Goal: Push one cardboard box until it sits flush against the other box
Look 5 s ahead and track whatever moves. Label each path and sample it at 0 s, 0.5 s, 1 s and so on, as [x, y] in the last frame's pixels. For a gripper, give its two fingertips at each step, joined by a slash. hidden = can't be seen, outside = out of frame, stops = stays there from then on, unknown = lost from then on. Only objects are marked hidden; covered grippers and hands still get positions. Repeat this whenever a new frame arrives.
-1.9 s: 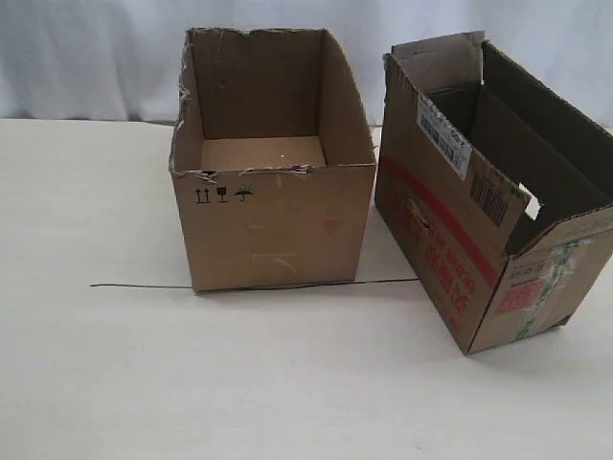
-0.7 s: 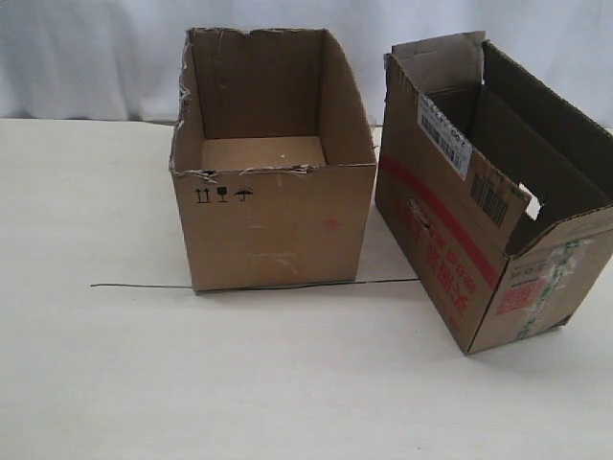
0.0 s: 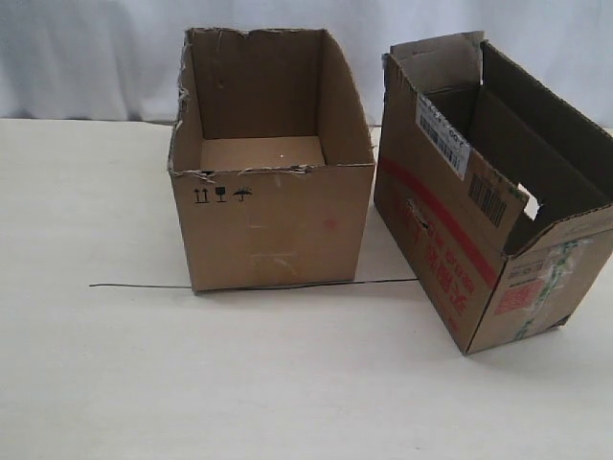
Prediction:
narrow cardboard box with red print: [493, 192] [493, 192] [493, 192] [493, 192] [493, 192] [493, 192] [493, 192] [493, 192] [489, 186] [477, 170] [465, 154]
robot's right gripper: outside outside outside outside outside outside outside [579, 339]/[584, 338] [562, 309]/[567, 308] [519, 286]/[523, 285] [464, 235]/[468, 234]

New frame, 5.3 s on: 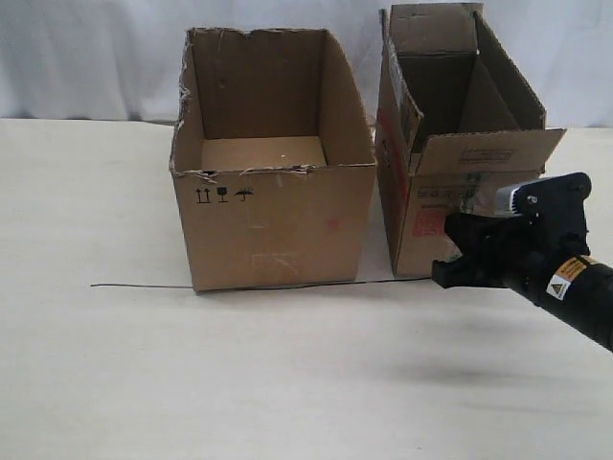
wide plain cardboard box: [273, 161] [273, 161] [273, 161] [273, 161] [273, 161] [273, 161] [273, 161] [263, 162] [247, 163] stops
narrow cardboard box with red print: [458, 144] [458, 144] [458, 144] [458, 144] [458, 144] [458, 144] [449, 145] [426, 146] [411, 148] stops
robot's right gripper: [450, 223]/[454, 222] [552, 150]/[557, 151] outside outside [594, 158]/[596, 161] [530, 187]/[531, 190] [488, 173]/[489, 176] [430, 175]/[431, 177] [508, 123]/[509, 125] [574, 168]/[579, 169] [542, 165]/[547, 165]

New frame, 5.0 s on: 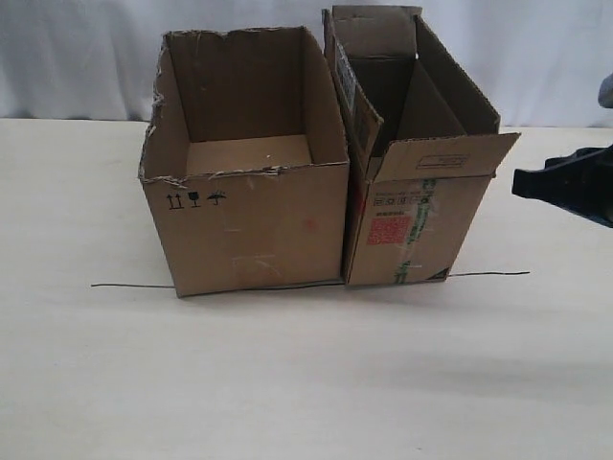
robot's right gripper: [542, 165]/[547, 165] [549, 162]/[554, 163] outside outside outside outside outside outside stops

